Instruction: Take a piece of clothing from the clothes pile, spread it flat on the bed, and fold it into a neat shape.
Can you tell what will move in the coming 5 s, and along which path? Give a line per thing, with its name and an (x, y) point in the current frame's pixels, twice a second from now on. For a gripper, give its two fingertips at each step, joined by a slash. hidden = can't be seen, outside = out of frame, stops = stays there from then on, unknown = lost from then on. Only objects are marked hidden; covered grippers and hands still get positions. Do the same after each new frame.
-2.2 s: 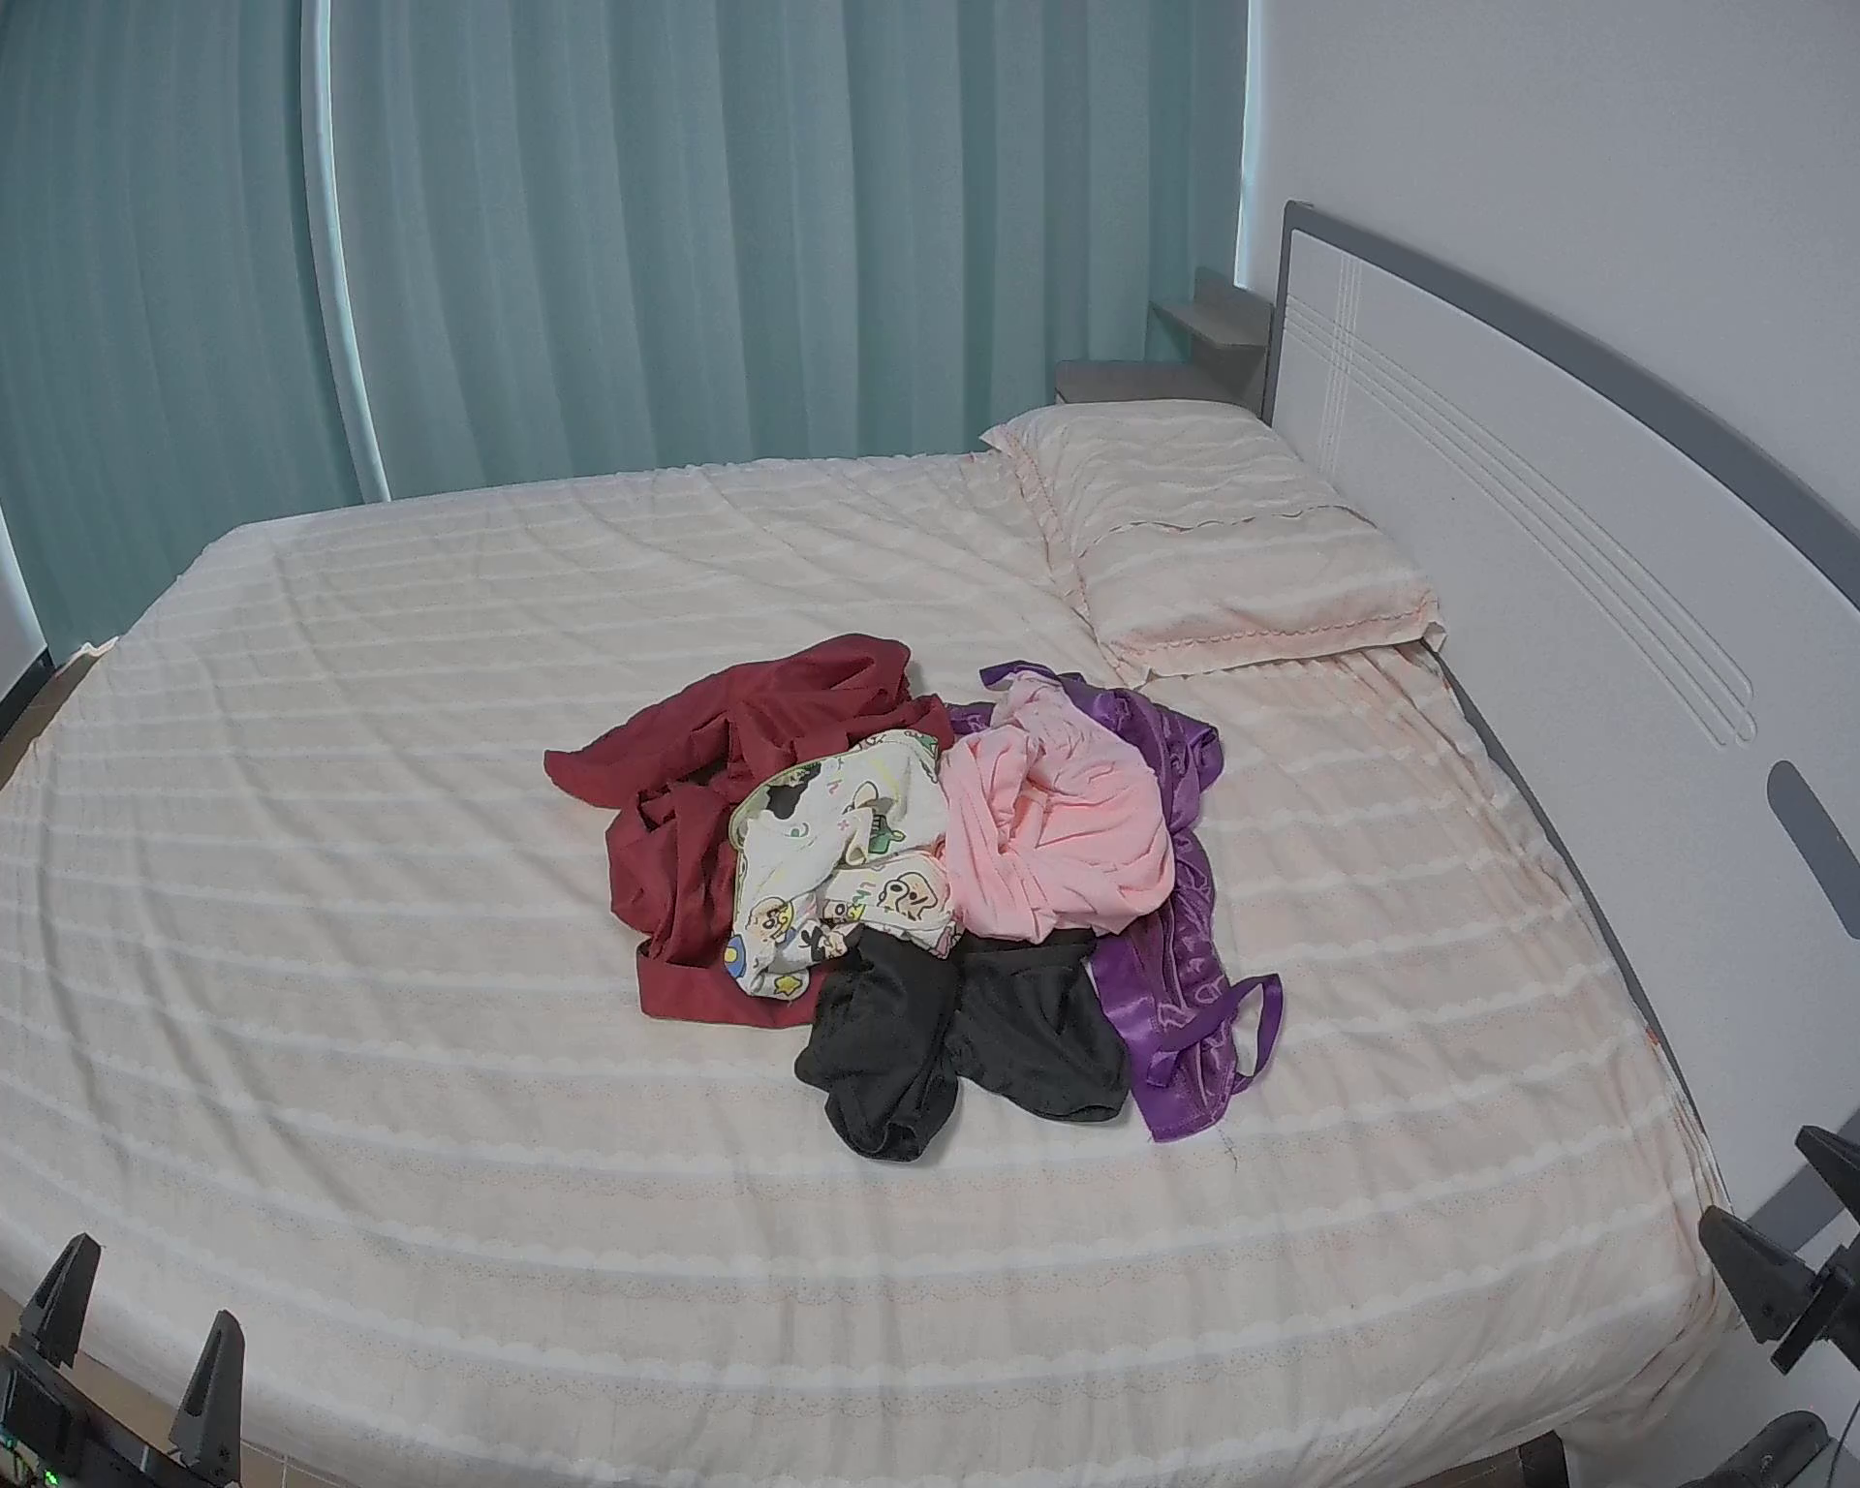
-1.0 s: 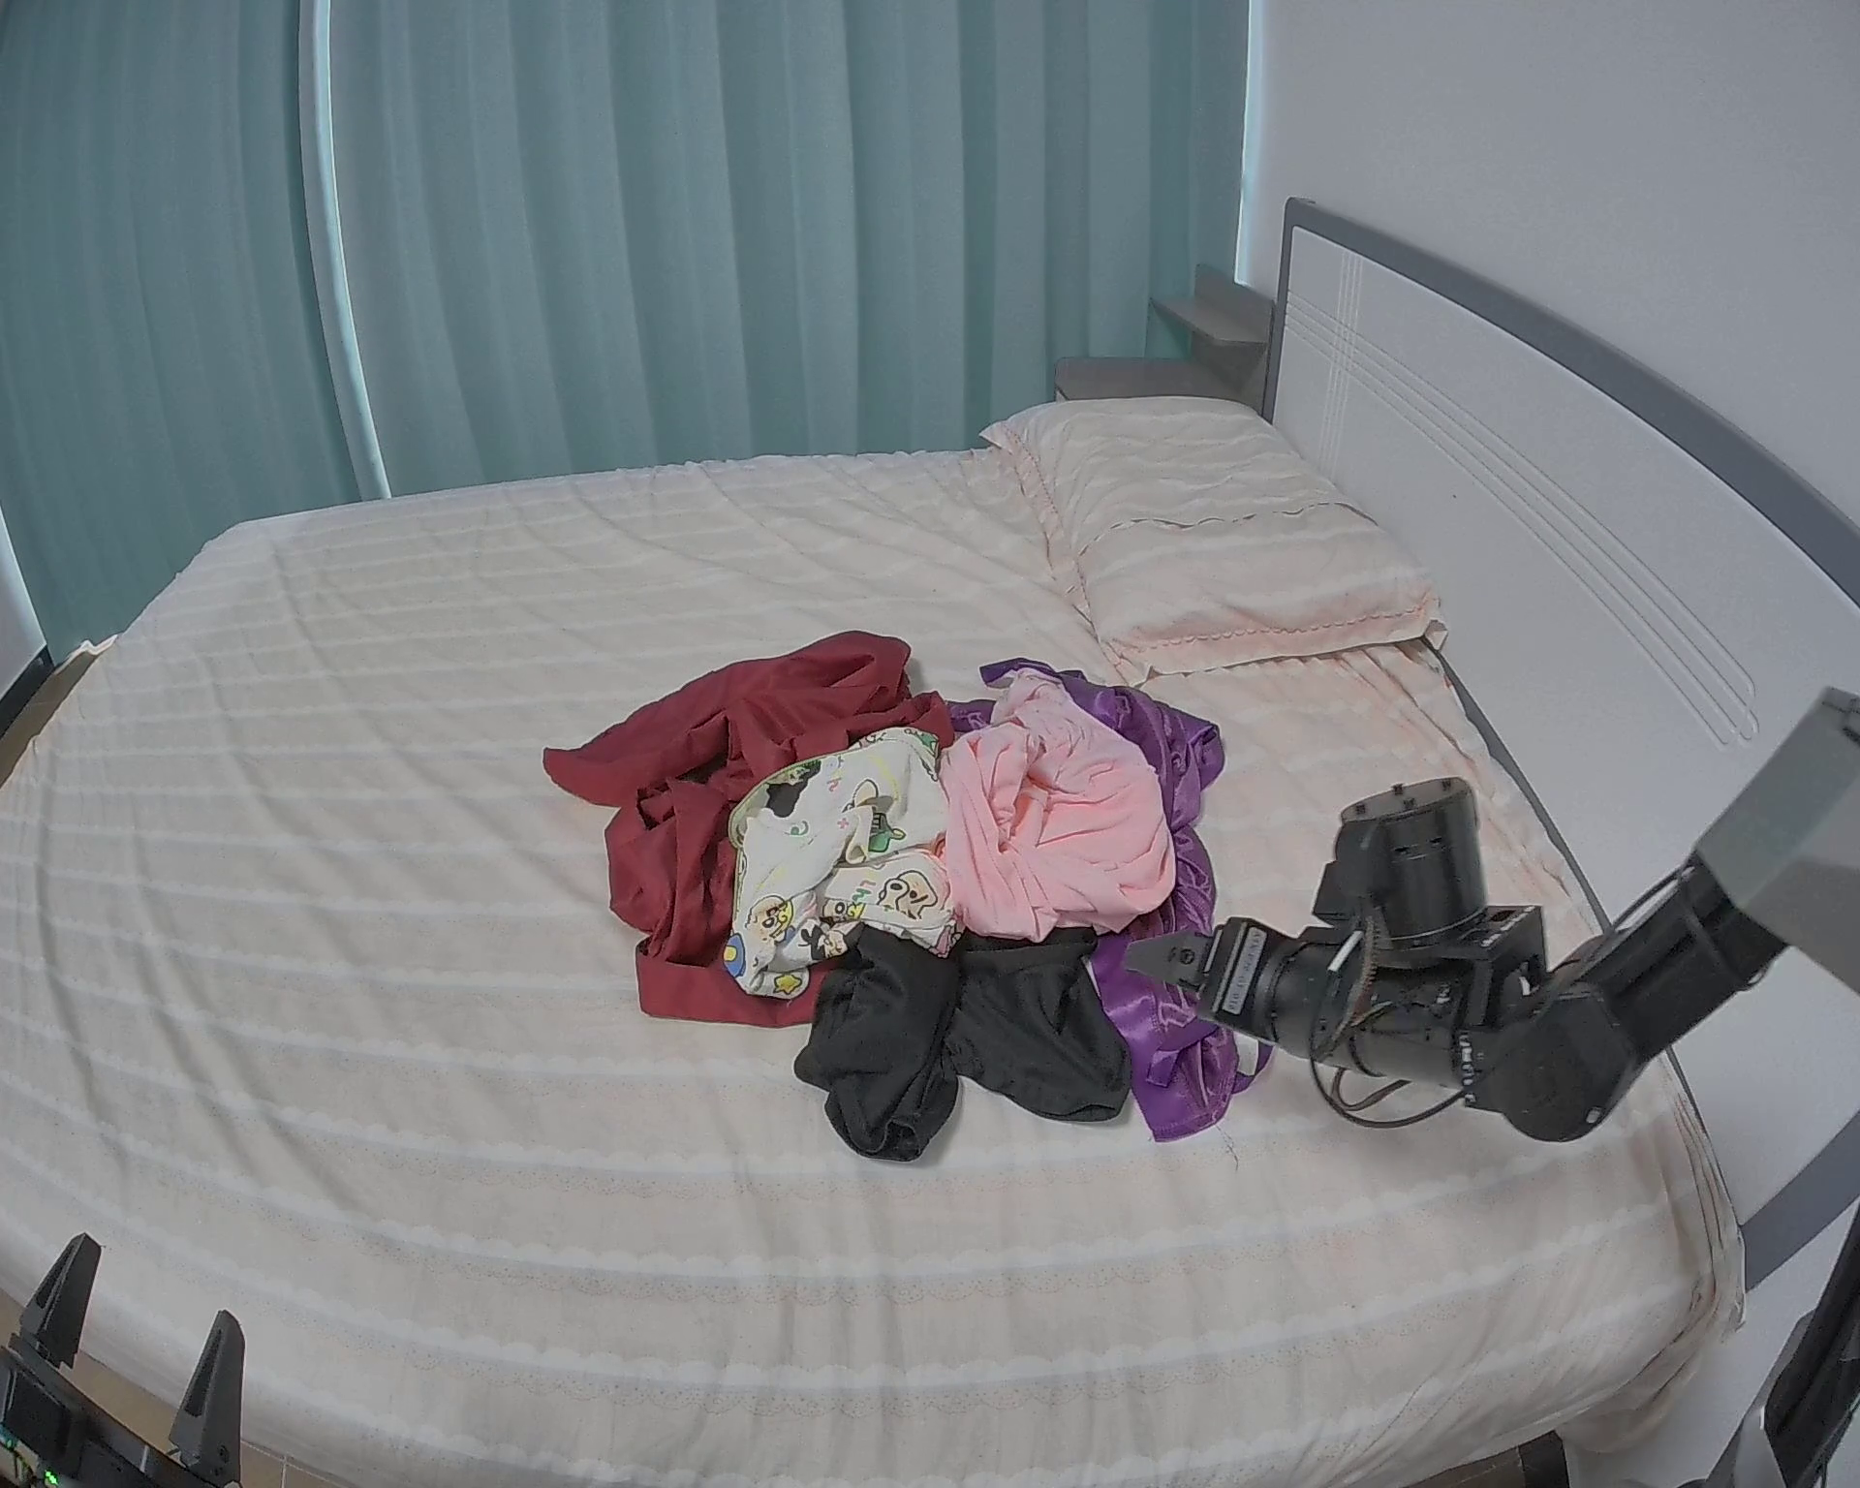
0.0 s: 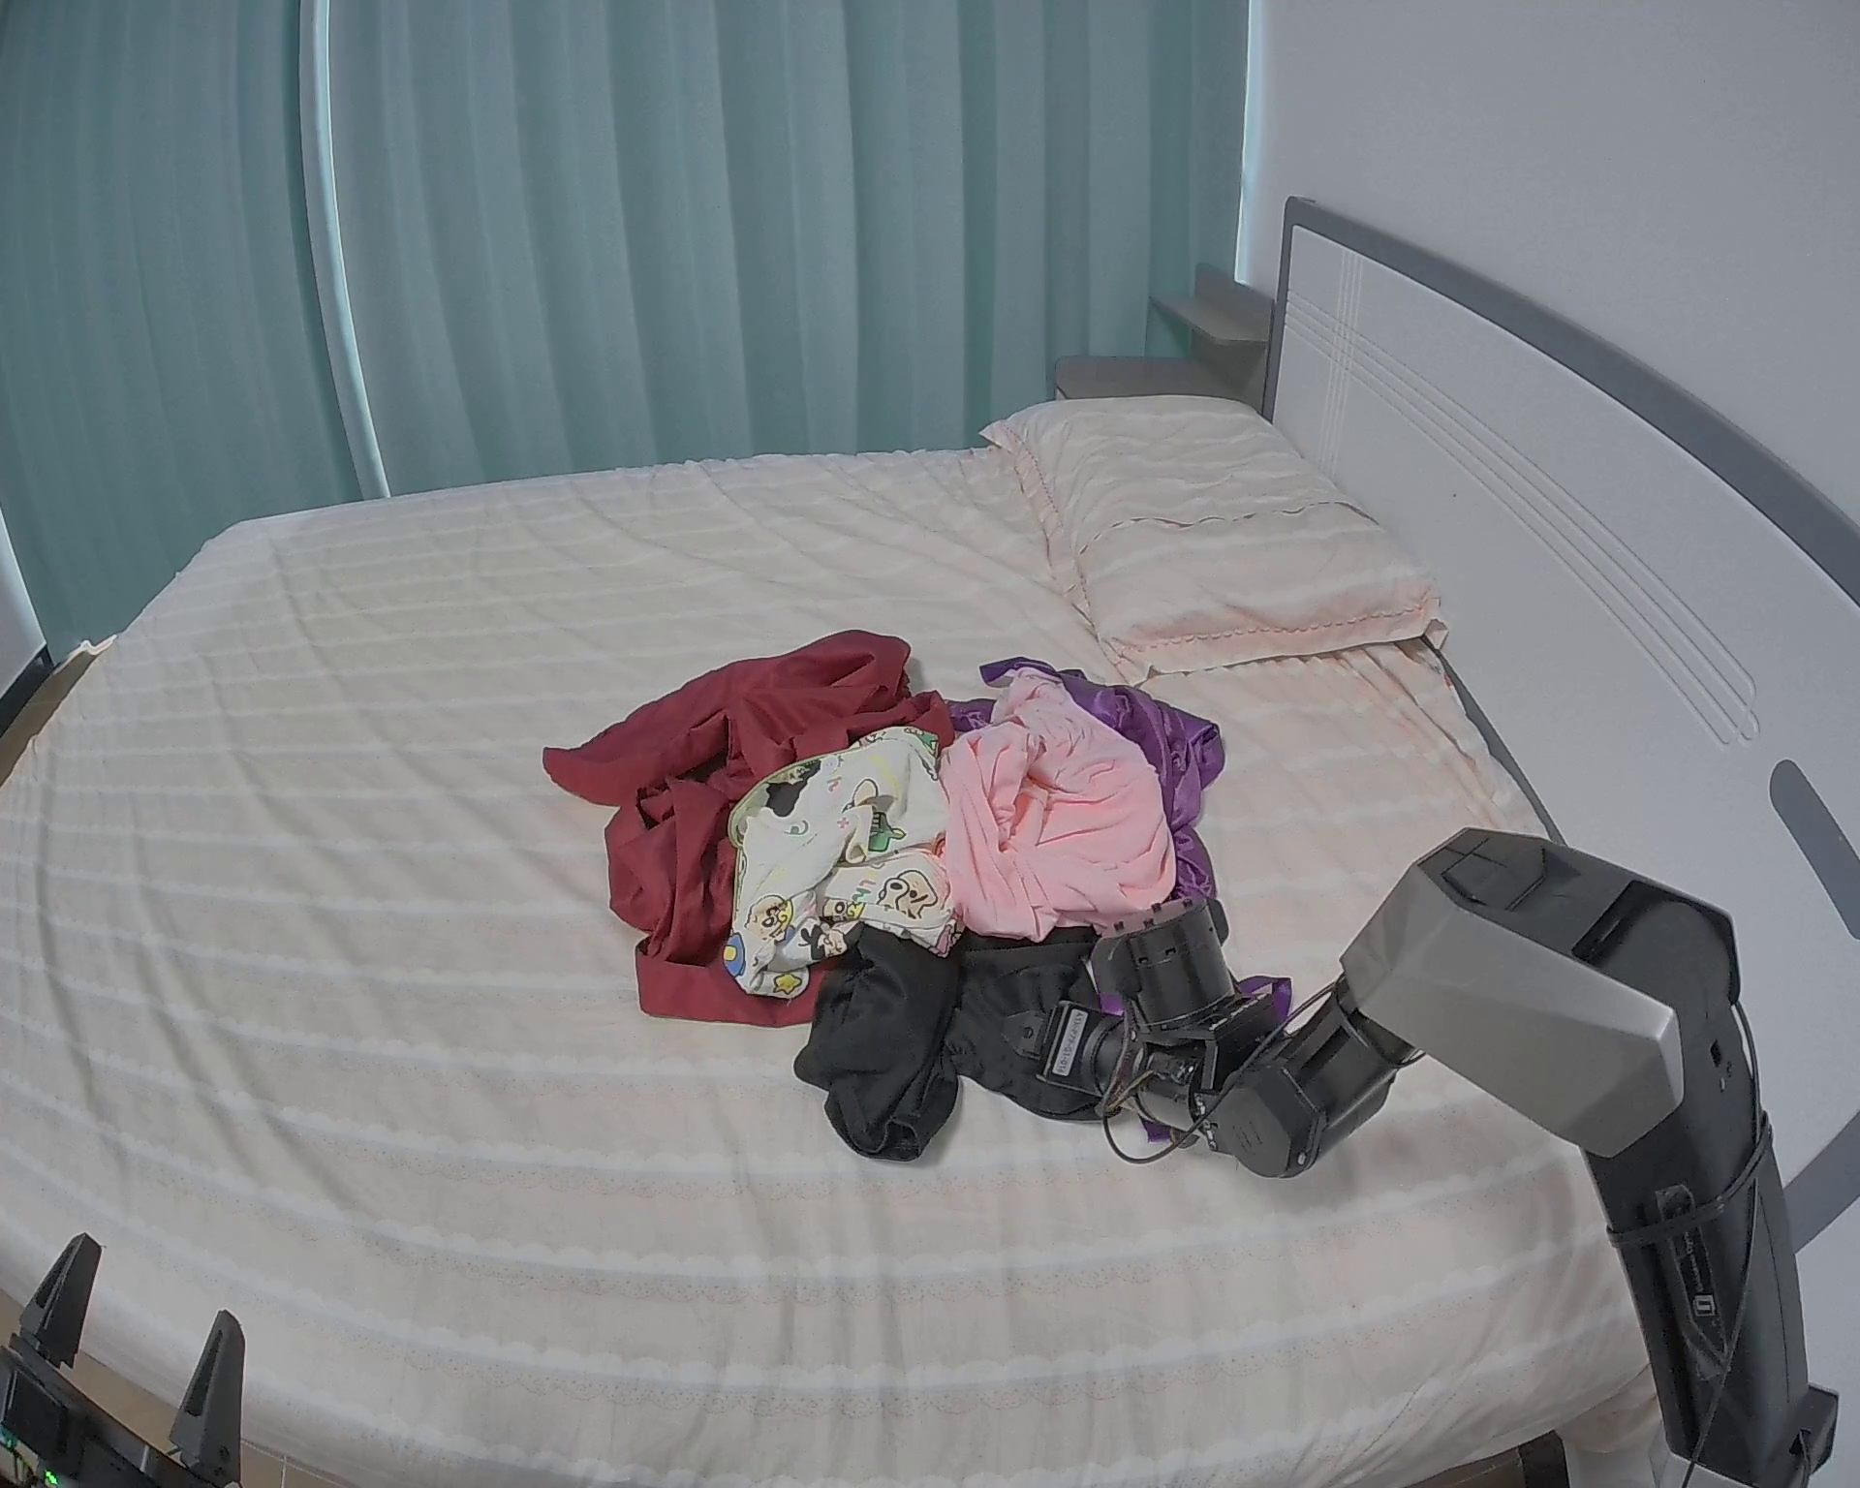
black T-shirt: (953, 1029) (953, 1032) (990, 1046) (1017, 1060) (1032, 1074) (1046, 1087) stops
robot's left gripper: (92, 1241)/(225, 1314) (92, 1241)/(225, 1314) (92, 1241)/(225, 1314) (92, 1240)/(227, 1315) (42, 1184)/(167, 1278) (181, 1157)/(304, 1265) (383, 1172)/(508, 1279) (572, 1159)/(726, 1182) (725, 1176)/(880, 1176) (830, 1159)/(972, 1154) (865, 1158)/(981, 1154)
robot's right gripper: (1016, 1022)/(1131, 1055) (1062, 1072)/(1069, 1072) (1116, 1128)/(1123, 1129) (1226, 1182)/(1231, 1184) (1262, 1188)/(1267, 1191) (1269, 1183)/(1274, 1186) (1274, 1180)/(1279, 1183) stops

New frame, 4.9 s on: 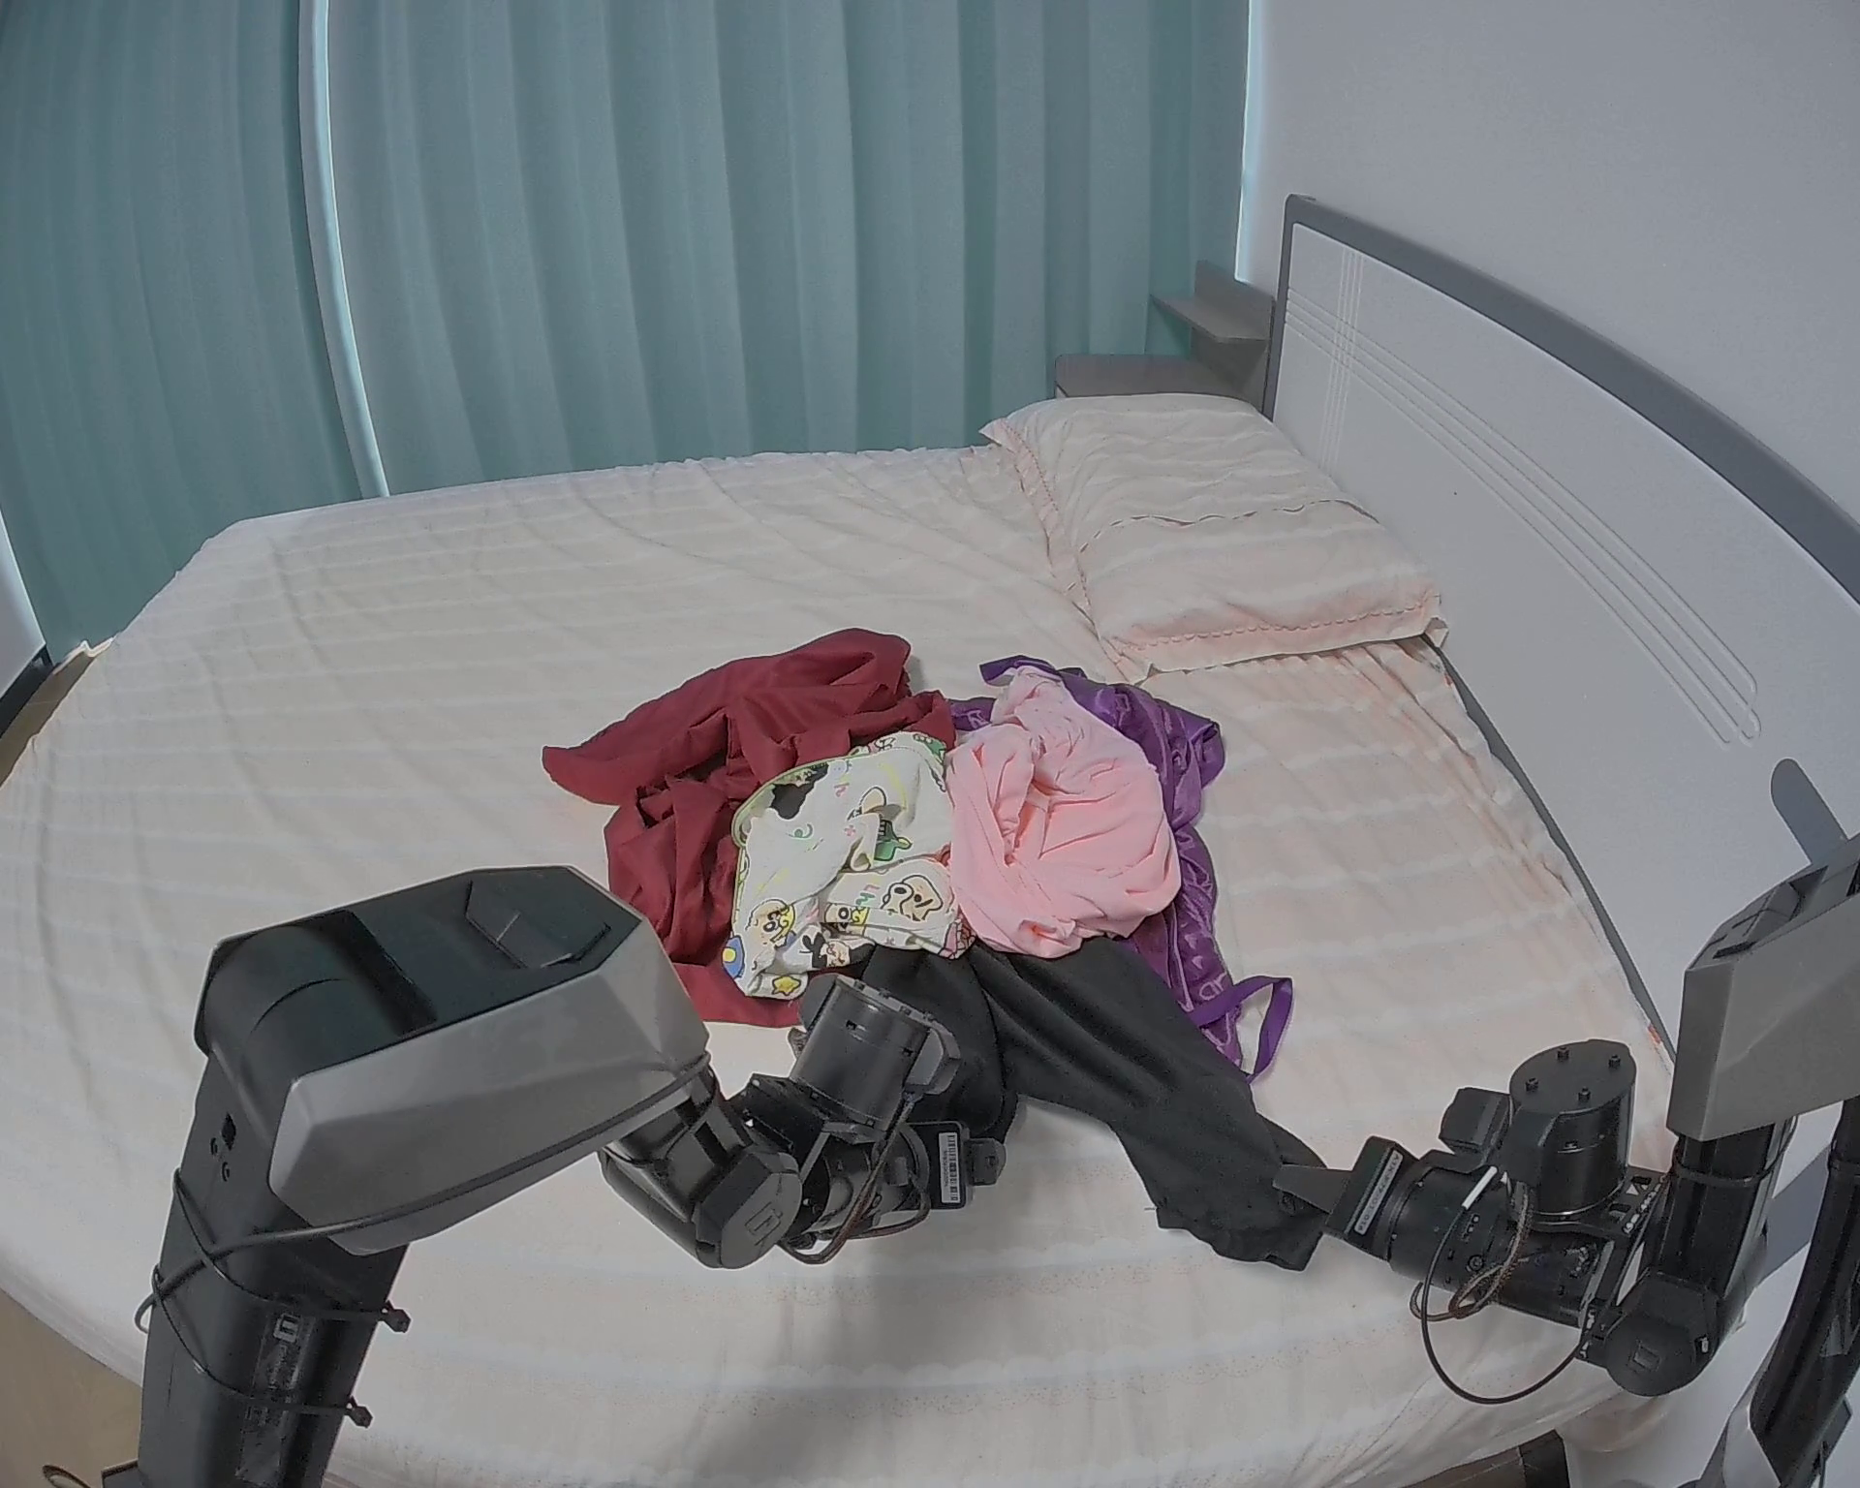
black T-shirt: (1055, 1087) (1053, 1086) (1043, 1068) (1021, 1031) (989, 1027) (979, 1052) (991, 1057) (996, 1048) (1015, 1053) (1037, 1060) (1047, 1073)
robot's left gripper: (855, 1156)/(991, 1153) (884, 1173)/(894, 1173) (820, 1120)/(830, 1118) (719, 901)/(729, 895) (596, 869)/(604, 862) (598, 922)/(605, 915) (618, 975)/(625, 968) (629, 1001)/(637, 995) stops
robot's right gripper: (1284, 1172)/(1289, 1175) (1281, 1178)/(1286, 1181) (1269, 1134)/(1274, 1137) (1345, 787)/(1348, 790) (1359, 767)/(1360, 771) (1352, 827)/(1353, 831) (1367, 846)/(1368, 851) (1359, 862)/(1360, 867) (1352, 869)/(1353, 874) stops

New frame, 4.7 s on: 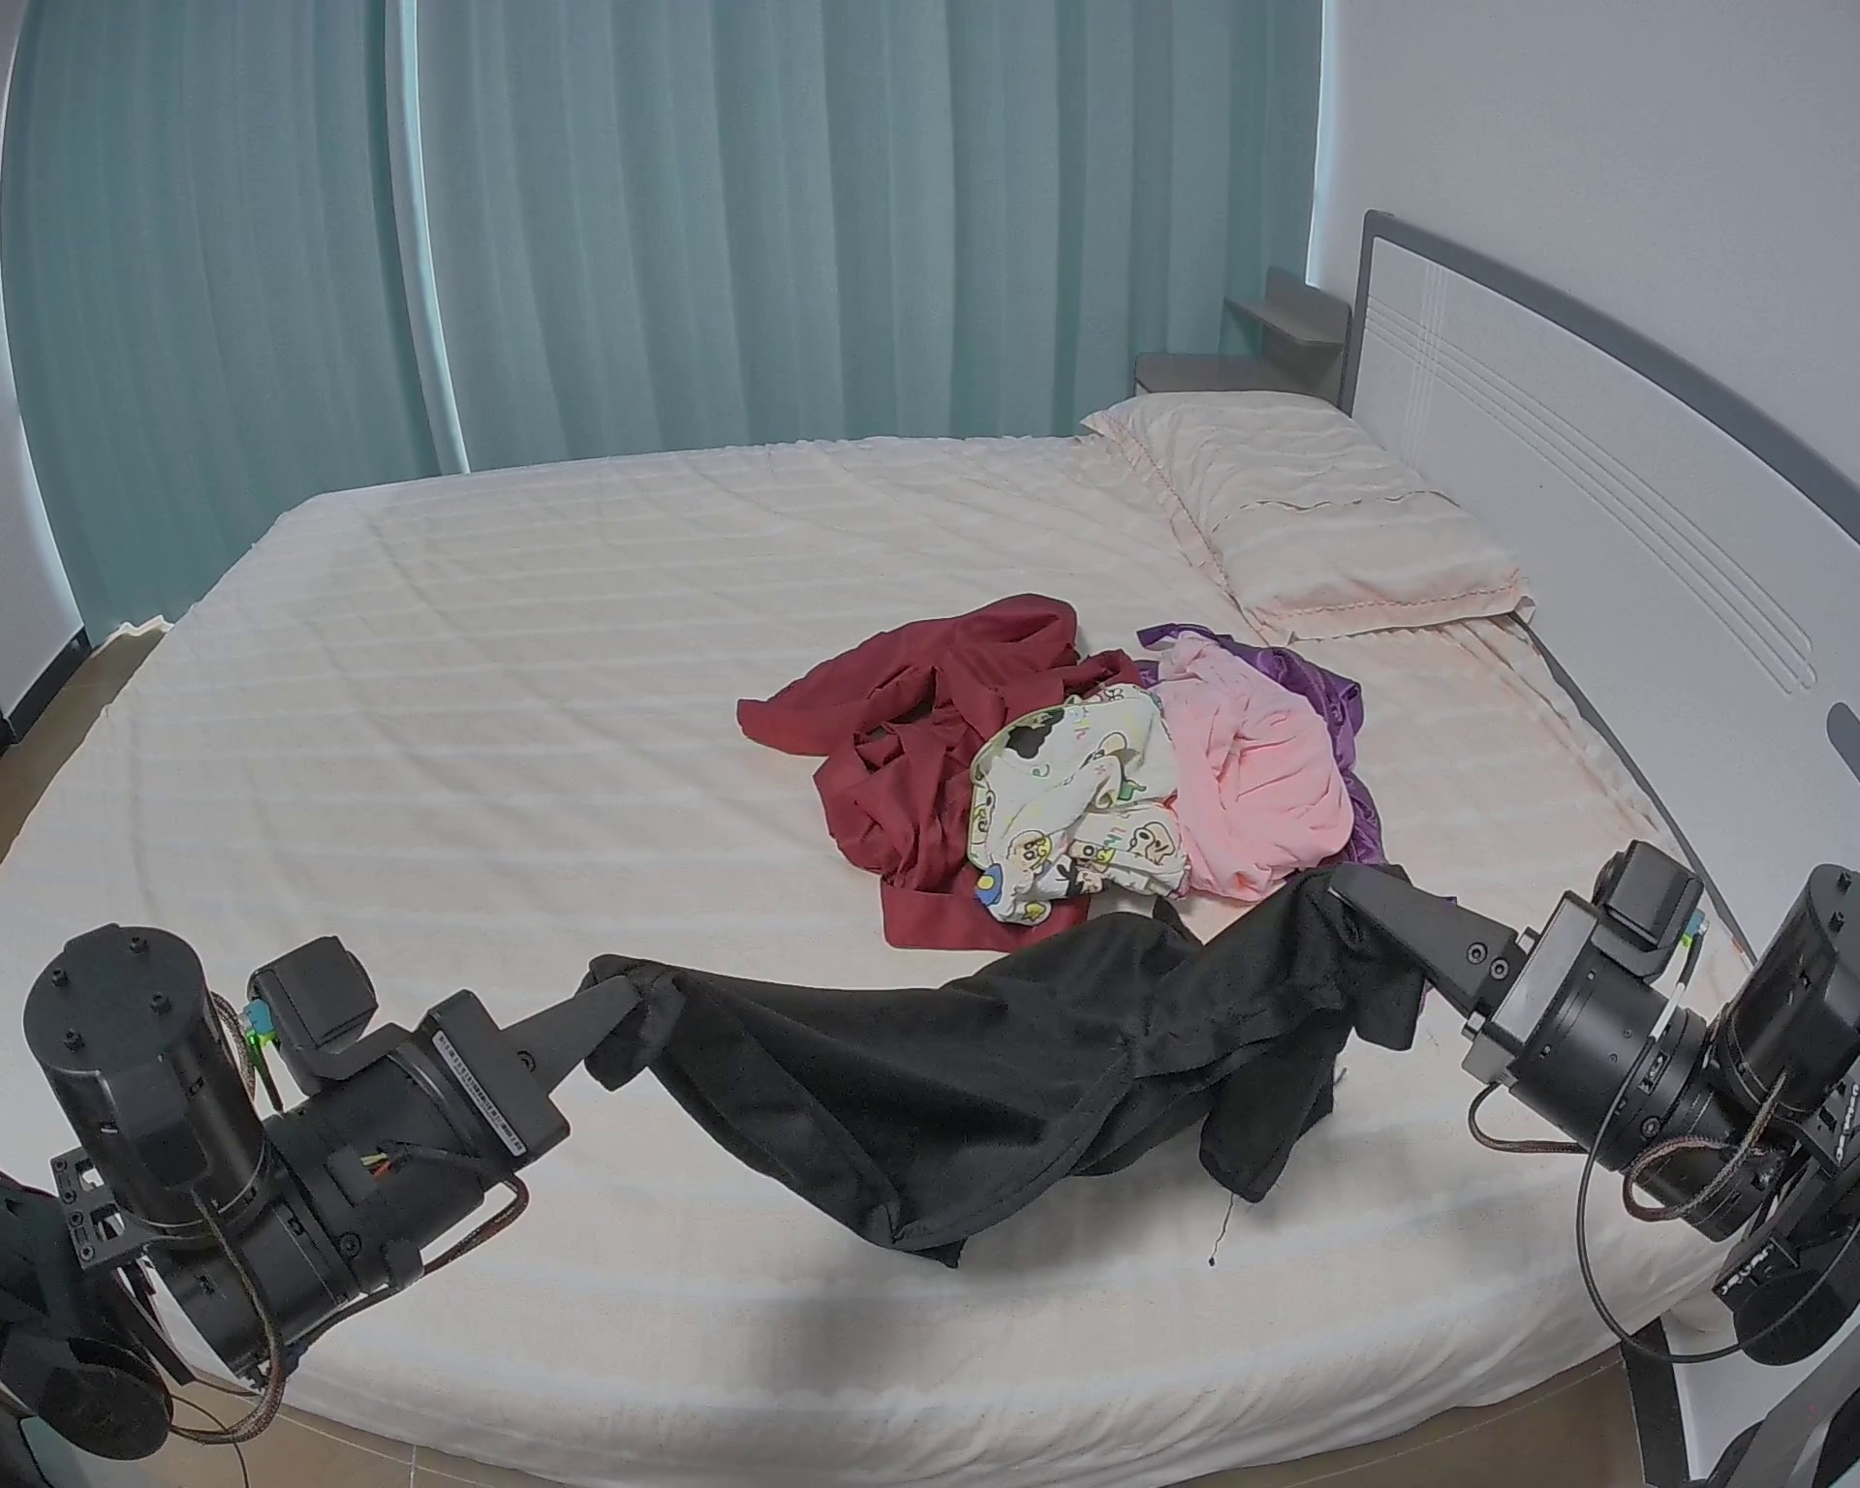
black T-shirt: (1046, 1064) (1048, 1080) (1051, 1096) (1058, 1110) (1058, 1133) (1069, 1083) (1080, 1033) (1059, 986) (1000, 963) (991, 1010) (991, 1062)
robot's left gripper: (618, 999)/(626, 993) (608, 989)/(615, 983) (605, 999)/(612, 993) (614, 1007)/(621, 1001) (618, 1022)/(626, 1016) (581, 1031)/(587, 1026) (427, 944)/(431, 937) (323, 716)/(325, 704) (481, 783)/(488, 774) (550, 782)/(557, 774) (597, 851)/(604, 844)
robot's right gripper: (1347, 874)/(1348, 878) (1351, 874)/(1352, 879) (1344, 891)/(1344, 895) (1342, 894)/(1343, 898) (1334, 923)/(1335, 927) (1425, 867)/(1424, 869) (1732, 552)/(1723, 557) (1597, 284)/(1596, 294) (1321, 409)/(1324, 416) (1278, 448)/(1281, 454) (1237, 538)/(1241, 543)

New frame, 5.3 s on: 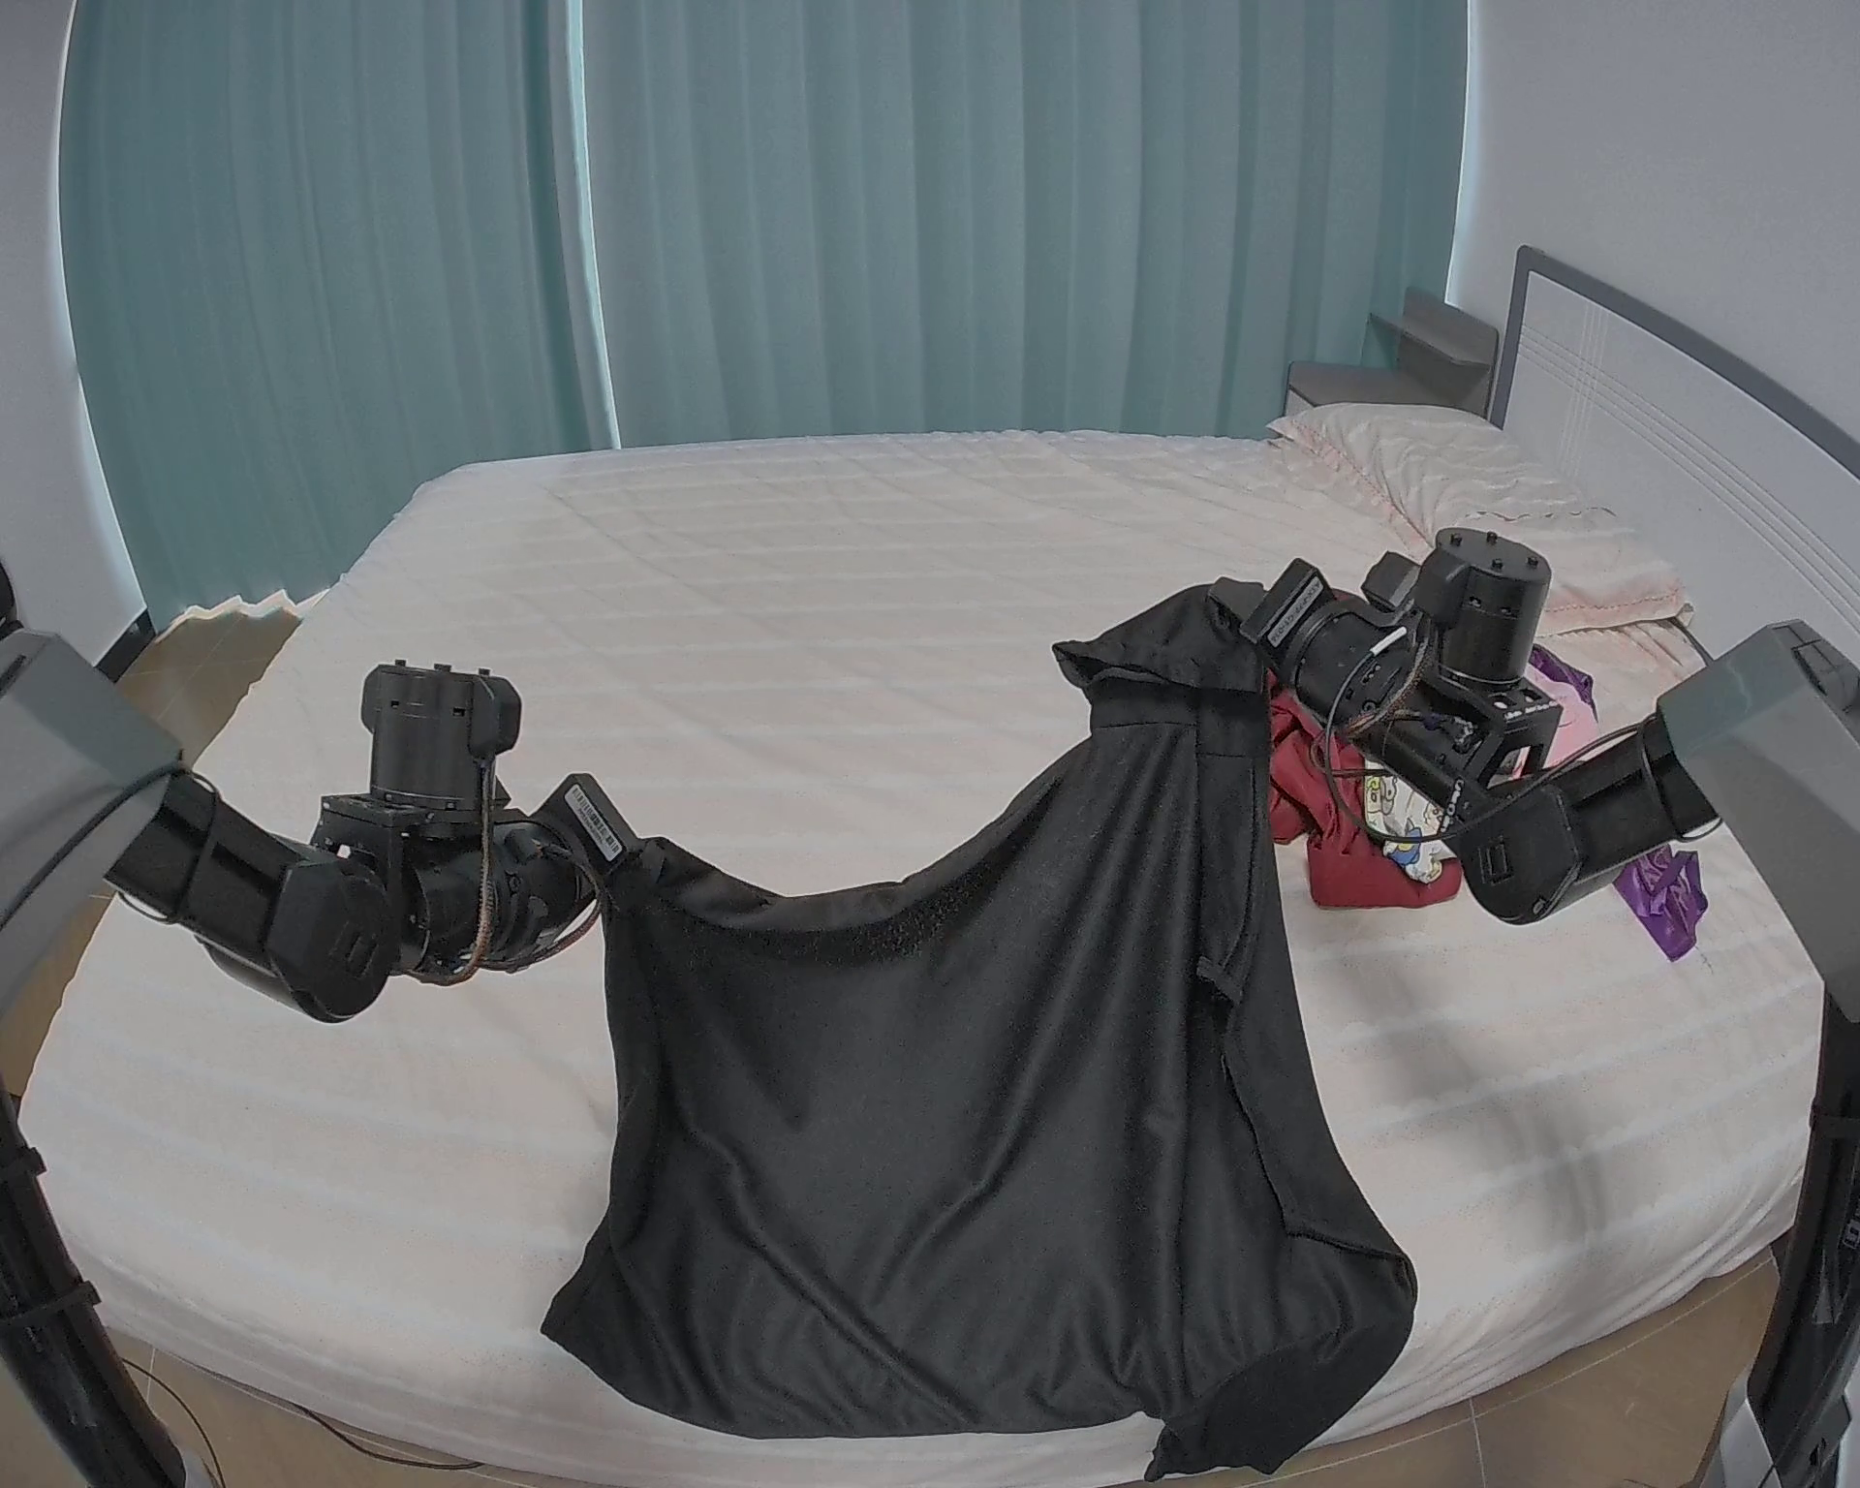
black T-shirt: (991, 1093) (988, 1157) (988, 1166) stops
robot's left gripper: (621, 865)/(628, 857) (586, 927)/(673, 834) (531, 963)/(616, 865) (536, 1072)/(618, 963) (544, 1138)/(623, 1024) (608, 1170)/(677, 1043) (619, 1206)/(689, 1084) (617, 1207)/(686, 1086) (608, 1203)/(676, 1081) stops
robot's right gripper: (1222, 590)/(1226, 595) (1195, 680)/(1276, 752) (1243, 817)/(1333, 880) (1259, 703)/(1321, 805) (1274, 930)/(1369, 982) (1206, 1126)/(1325, 1107) (1202, 1141)/(1321, 1094) (1274, 1112)/(1281, 1109) (1354, 1060)/(1360, 1059) (1223, 1085)/(1335, 1059) (1193, 1121)/(1307, 1064)

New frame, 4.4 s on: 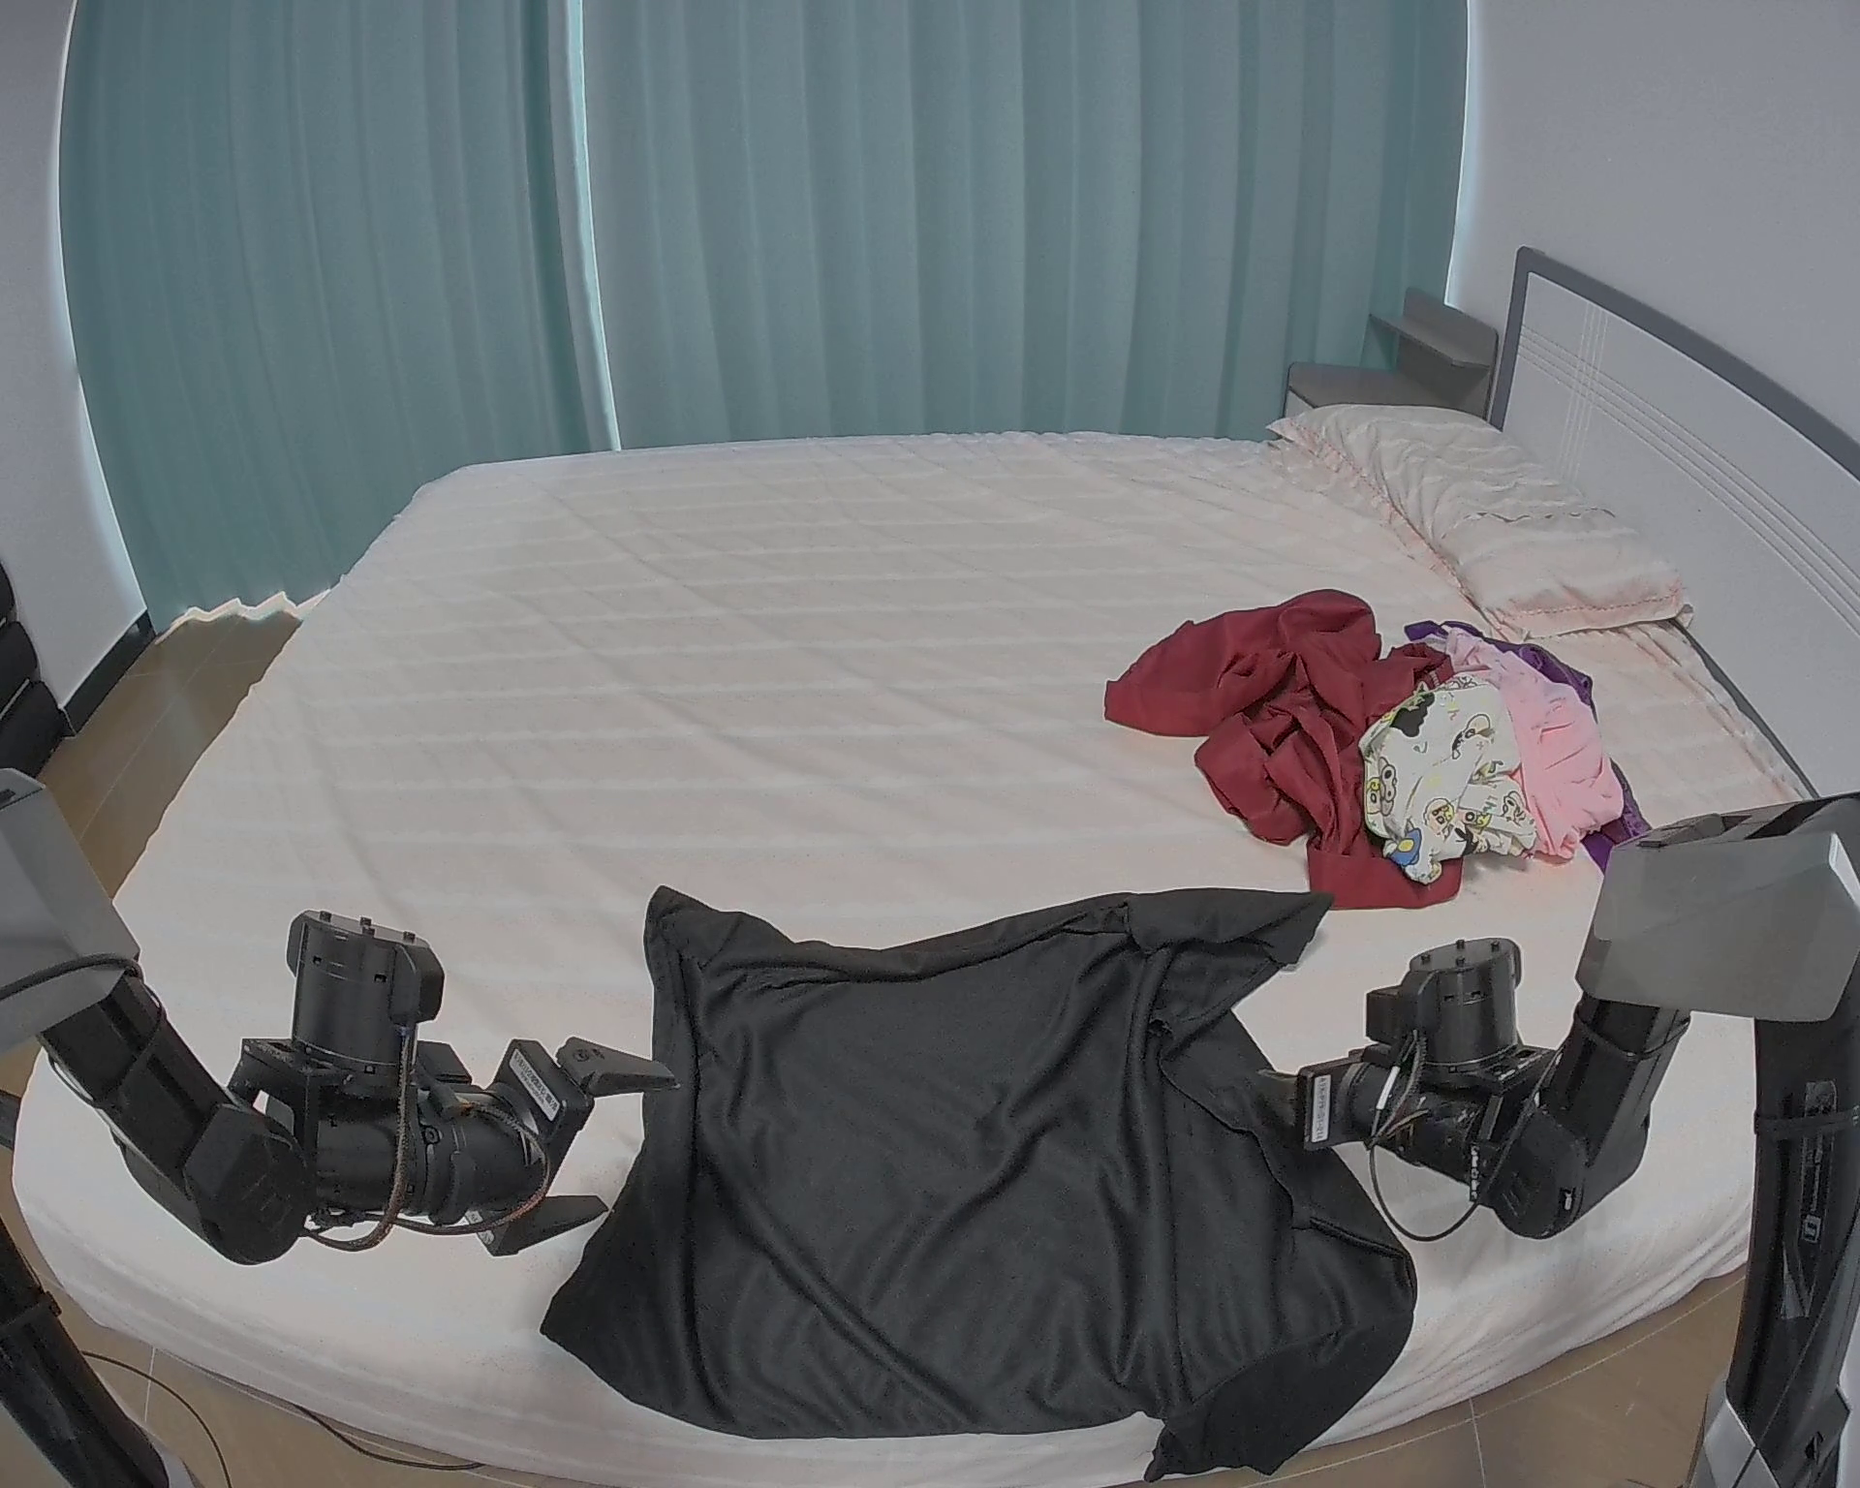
robot's left gripper: (602, 1202)/(669, 1081) (600, 1206)/(667, 1085) (597, 1203)/(663, 1081) (581, 1193)/(644, 1075) (567, 1206)/(634, 1094) (518, 1270)/(620, 1203) (527, 1334)/(652, 1298) (552, 1384)/(559, 1384) (510, 1412)/(537, 1412) (521, 1355)/(638, 1322) (525, 1258)/(573, 1176)
robot's right gripper: (1270, 1071)/(1354, 1055) (1192, 1120)/(1307, 1067) (1258, 1088)/(1266, 1083) (1322, 1041)/(1328, 1040) (1357, 1060)/(1390, 1061) (1344, 1083)/(1438, 1104) (1353, 1097)/(1439, 1127) (1352, 1130)/(1437, 1158) stops

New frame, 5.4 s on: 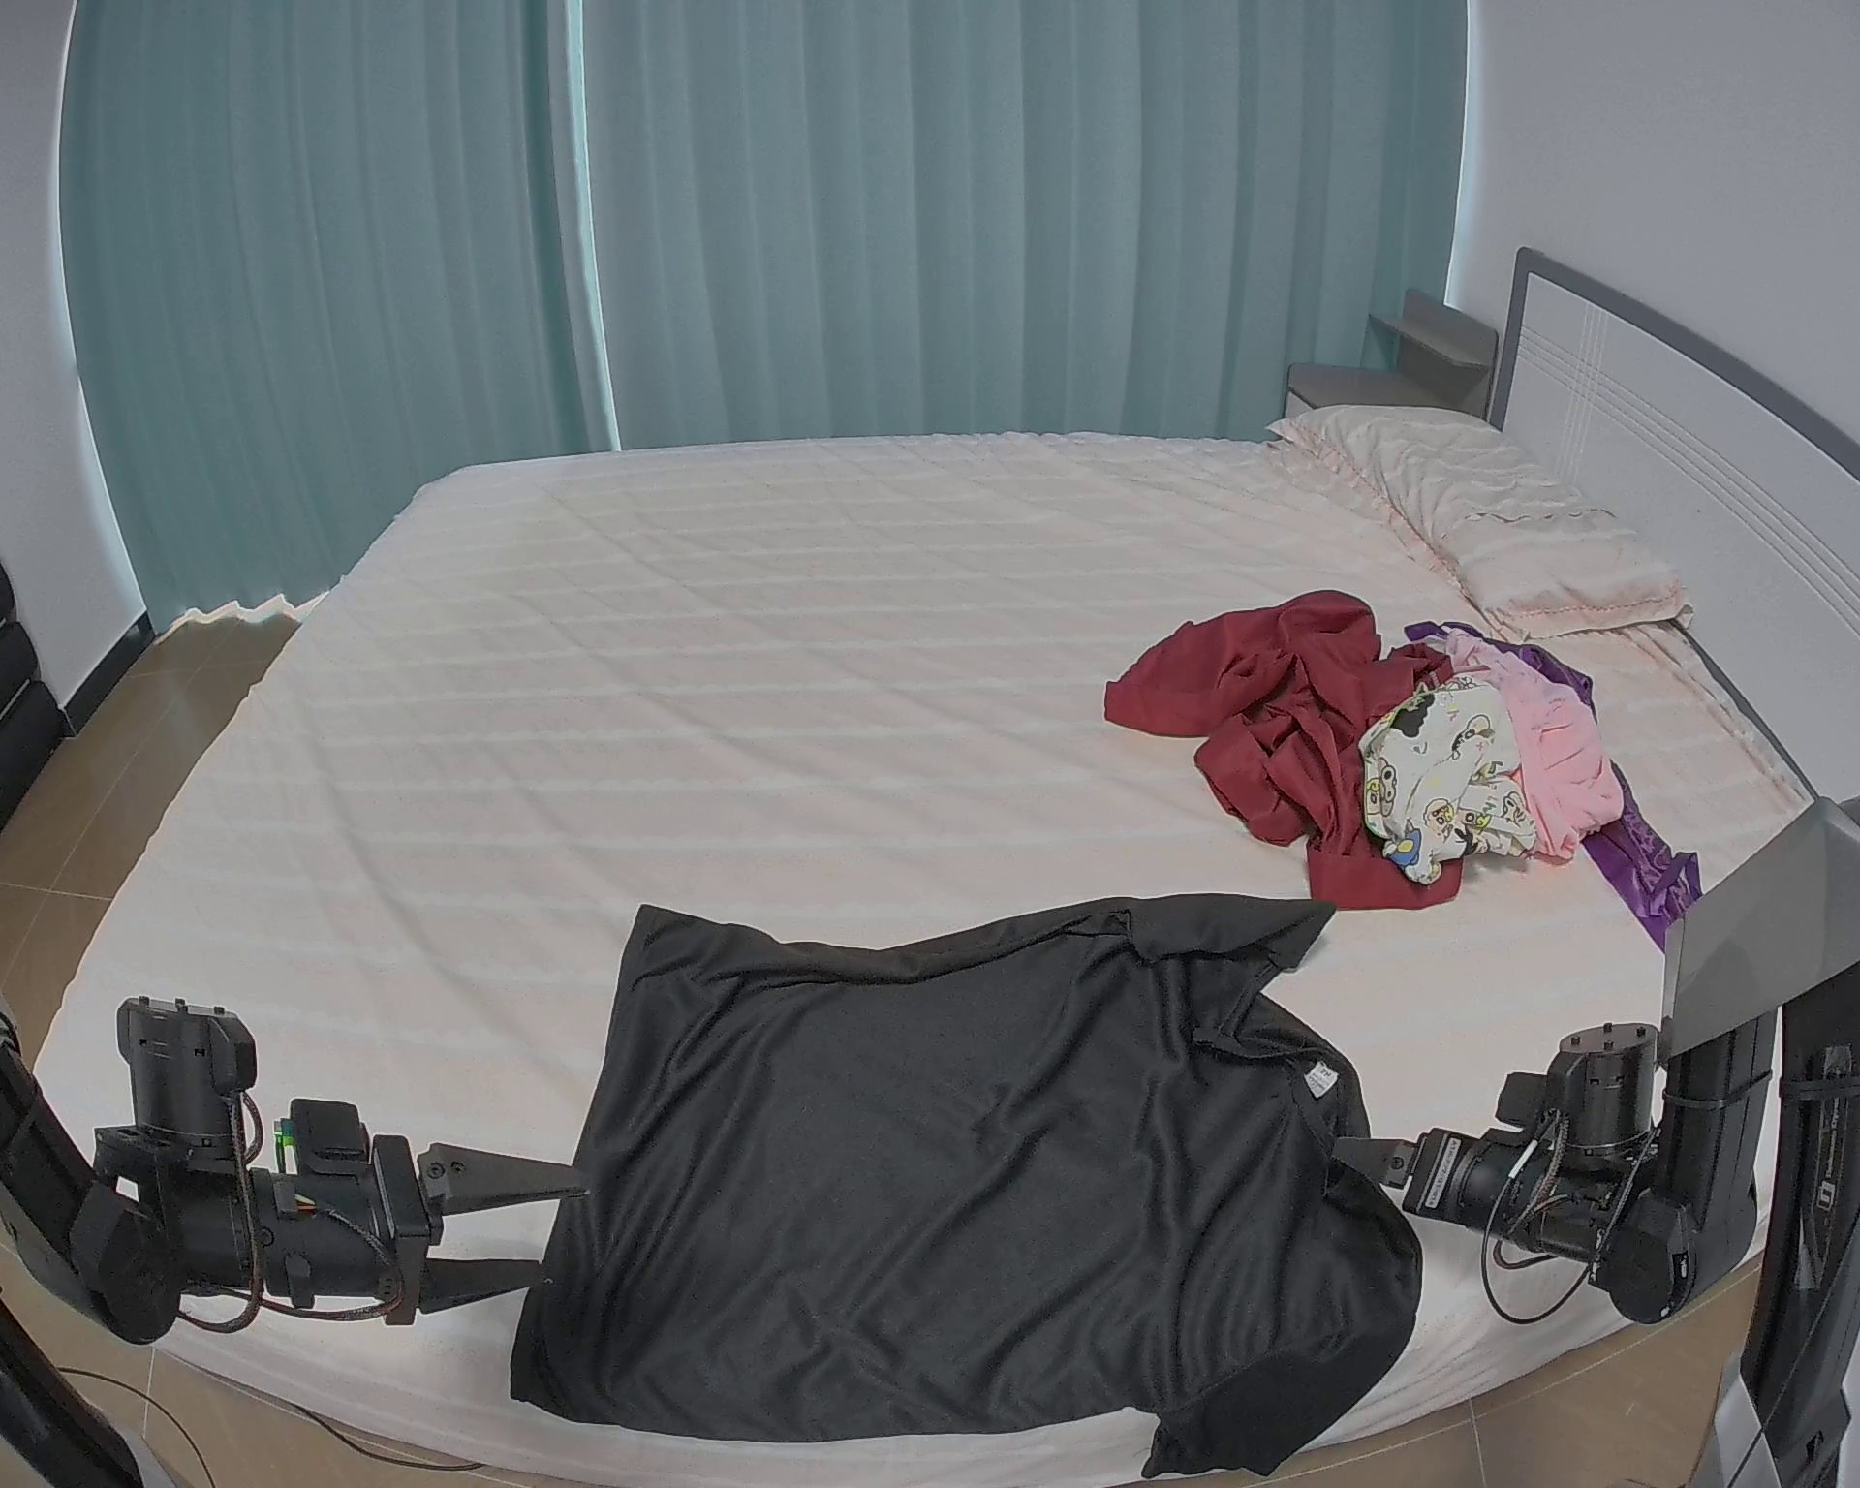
black T-shirt: (971, 1180) (971, 1235) (971, 1279) (971, 1279) (971, 1279) (971, 1279) (971, 1279) (971, 1279) (971, 1279) (971, 1279) (962, 1259)
robot's left gripper: (538, 1268)/(577, 1181) (535, 1264)/(574, 1174) (525, 1230)/(566, 1135) (533, 1073)/(592, 972) (604, 1041)/(693, 975) (627, 998)/(632, 995) (542, 913)/(545, 907) (567, 1004)/(615, 921) (587, 1008)/(659, 931) (605, 1027)/(681, 982) (616, 943)/(620, 938)
robot's right gripper: (1342, 1143)/(1429, 1167) (1342, 1141)/(1430, 1165) (1338, 1144)/(1427, 1168) (1335, 1145)/(1424, 1168) (1333, 1148)/(1423, 1169) (1321, 1154)/(1414, 1170) (1325, 1113)/(1417, 1138) (1324, 1101)/(1412, 1135) (1312, 1116)/(1402, 1147) (1307, 1108)/(1397, 1139) (1267, 992)/(1358, 1034)

